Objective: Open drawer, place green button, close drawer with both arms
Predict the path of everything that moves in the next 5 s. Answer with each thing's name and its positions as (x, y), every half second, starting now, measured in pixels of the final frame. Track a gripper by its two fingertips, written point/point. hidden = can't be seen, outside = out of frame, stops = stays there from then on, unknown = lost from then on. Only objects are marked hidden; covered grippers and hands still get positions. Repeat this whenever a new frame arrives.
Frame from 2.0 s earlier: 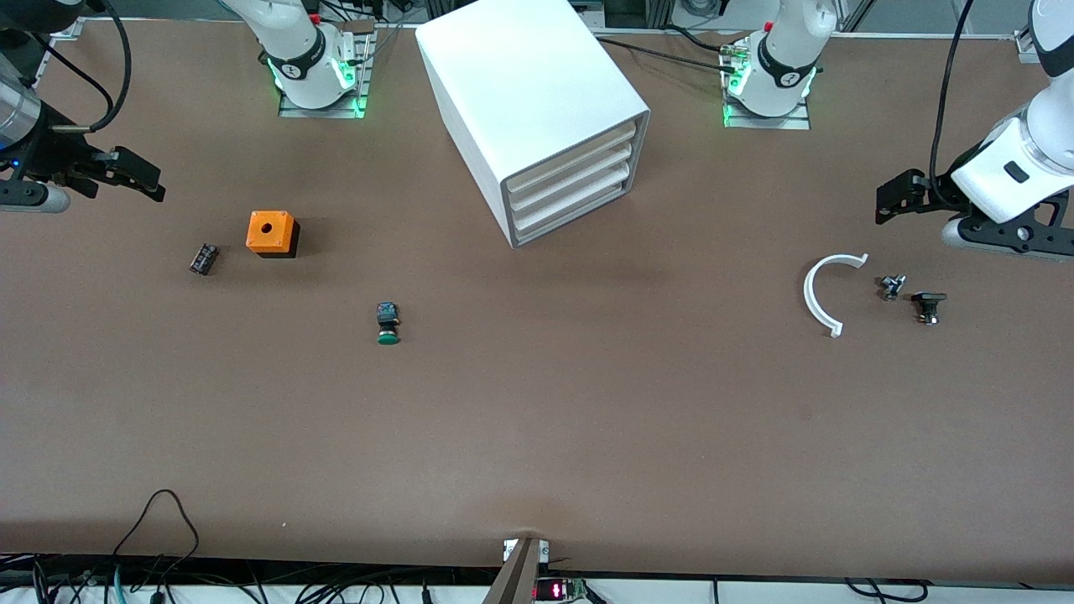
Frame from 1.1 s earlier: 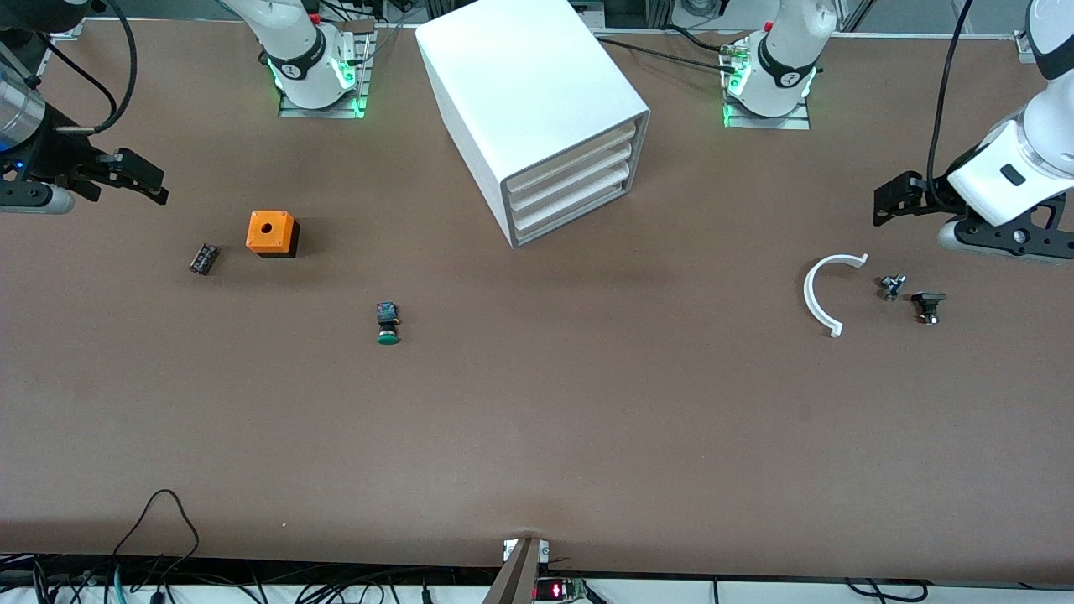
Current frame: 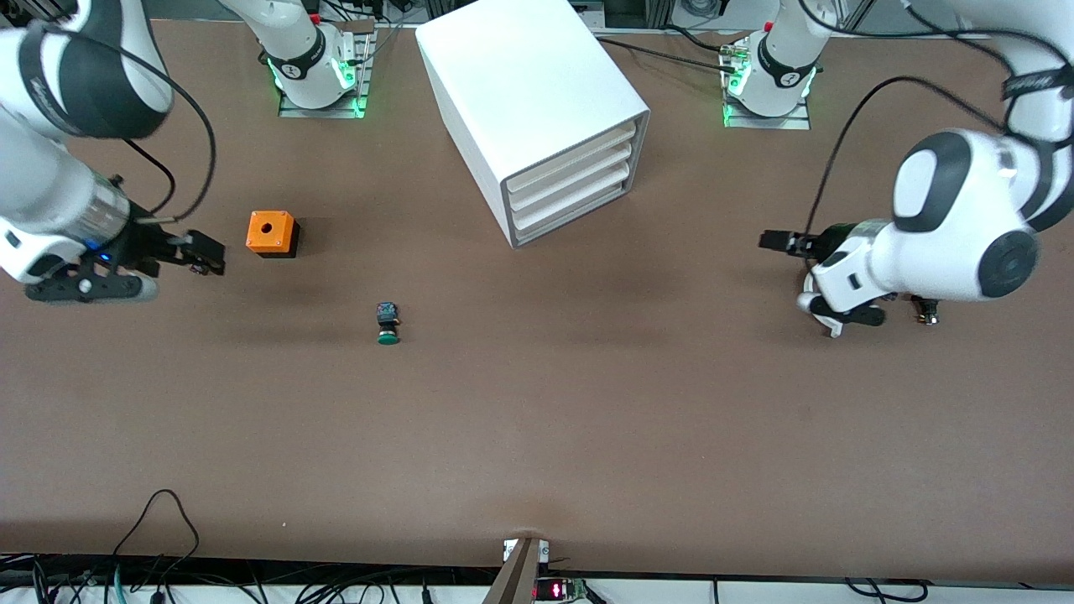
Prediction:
green push button: (388, 322) (388, 322) (388, 322) (388, 322) (388, 322) (388, 322) (388, 322) (388, 323) (399, 338) (467, 310) (541, 268)
white drawer: (547, 173) (547, 173) (547, 173) (547, 173) (553, 181) (589, 227) (594, 236) stops
robot's left gripper: (761, 241)/(806, 251) (653, 229)/(686, 235) (588, 206)/(616, 214) (578, 190)/(605, 199) (580, 186)/(593, 190) (628, 255)/(636, 258) (633, 270)/(649, 277) (669, 312)/(699, 323) (763, 306)/(802, 324) (865, 218)/(926, 232) (881, 204)/(946, 211)
robot's right gripper: (160, 272)/(219, 270) (204, 299)/(261, 296) (264, 327)/(318, 324) (308, 335)/(356, 334) (343, 336)/(388, 333) (362, 328)/(405, 324) (370, 323)/(404, 318) (380, 331)/(400, 328) (379, 340)/(401, 335) (449, 324)/(470, 309) (528, 279)/(542, 258)

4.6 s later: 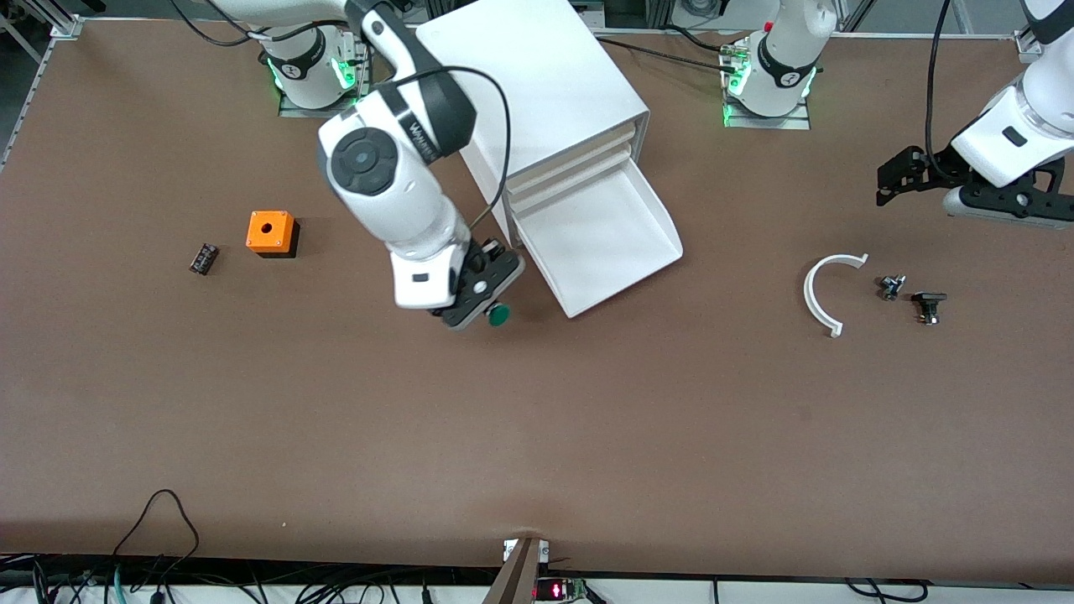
green push button: (492, 299) (560, 256) (592, 244) stops
robot's left gripper: (879, 201)/(944, 211) (881, 206)/(945, 213) (887, 209)/(952, 215) (887, 209)/(953, 216) (887, 210)/(953, 216) (887, 210)/(953, 216) (886, 211)/(952, 217) (886, 212)/(951, 219) (902, 228)/(966, 231) (816, 285)/(871, 288) (719, 302)/(765, 294)
robot's right gripper: (474, 311)/(493, 294) (548, 268)/(560, 246) (590, 255)/(593, 235) (596, 252)/(593, 233) (593, 255)/(588, 237) (597, 267)/(590, 229) (593, 262)/(593, 218) (534, 263)/(559, 217) (414, 279)/(469, 250) (262, 287)/(329, 281) (126, 302)/(192, 307)

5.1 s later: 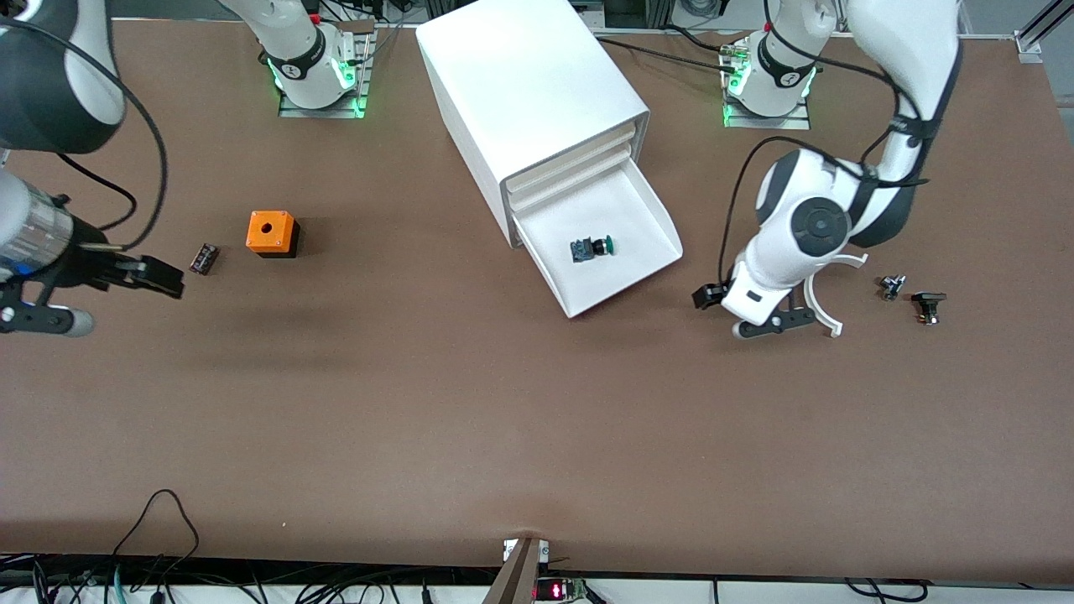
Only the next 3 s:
white drawer: (594, 237) (591, 234) (569, 203) (549, 176) stops
robot's left gripper: (704, 304)/(748, 294) (641, 293)/(680, 278) (607, 258)/(646, 246) (575, 213)/(615, 206) (607, 262)/(646, 247) (706, 282)/(754, 270) (846, 205)/(909, 207)
robot's right gripper: (110, 285)/(177, 292) (66, 248)/(133, 257) (75, 225)/(139, 233) stops

